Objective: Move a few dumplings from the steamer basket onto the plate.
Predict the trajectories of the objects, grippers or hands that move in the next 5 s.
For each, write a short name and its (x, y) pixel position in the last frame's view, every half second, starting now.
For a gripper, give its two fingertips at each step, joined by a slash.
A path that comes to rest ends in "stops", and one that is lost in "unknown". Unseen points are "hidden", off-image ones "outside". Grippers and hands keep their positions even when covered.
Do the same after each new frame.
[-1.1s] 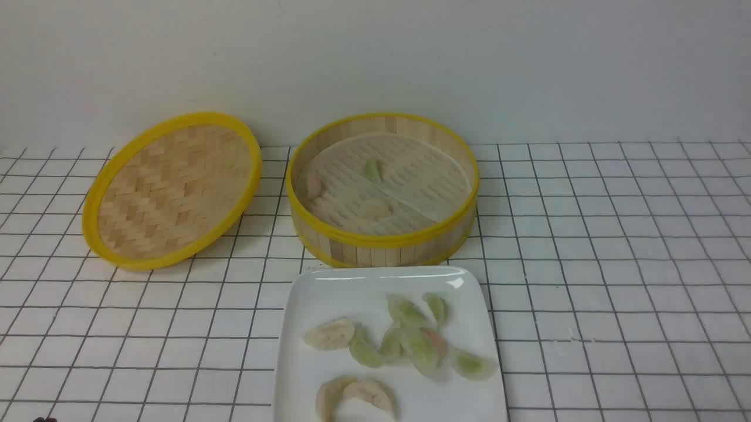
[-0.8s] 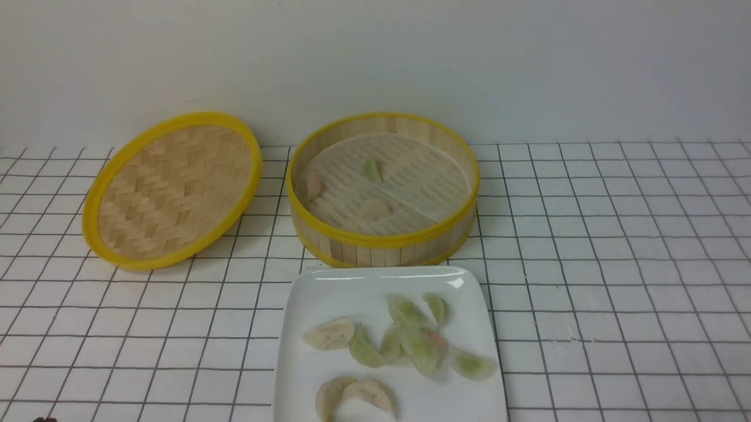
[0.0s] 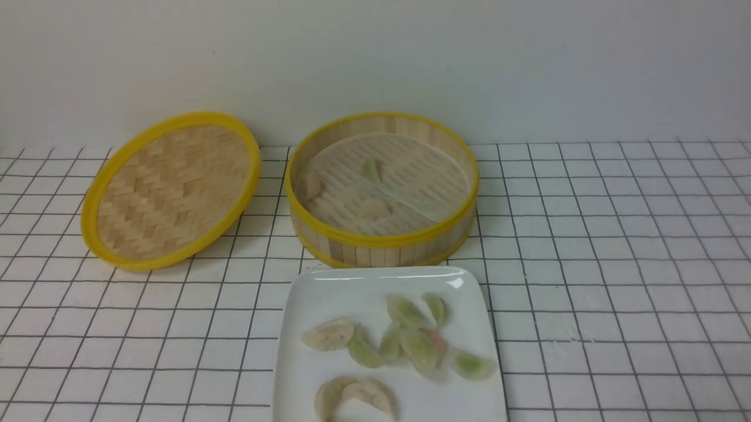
pale pink-tipped dumpling: (374, 209) (374, 209) (374, 209) (374, 209) hidden hidden (379, 154) hidden (300, 358) stops
robot's left gripper: outside (84, 175)/(84, 175) (281, 153)/(281, 153) (357, 172)/(358, 173) (362, 194)/(385, 211) (368, 195)/(378, 202) (362, 157)/(375, 164) (291, 273)/(306, 281) (296, 326)/(339, 347) (356, 122)/(385, 127) (361, 164)/(385, 173)

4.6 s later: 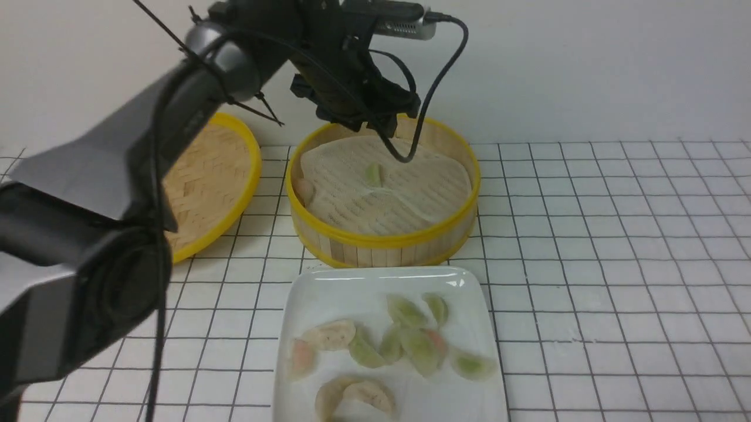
green dumpling: (375, 175) hidden hidden hidden (375, 100) hidden hidden (315, 373) stops
robot's left gripper: (364, 126)/(392, 131) (362, 167)/(385, 175) (366, 166)/(389, 174) (371, 169)/(380, 173) (363, 119)/(373, 123) (296, 233)/(307, 237) (303, 343)/(326, 351) (297, 266)/(300, 266) (145, 247)/(145, 247) (50, 282)/(50, 282) (48, 414)/(48, 414)

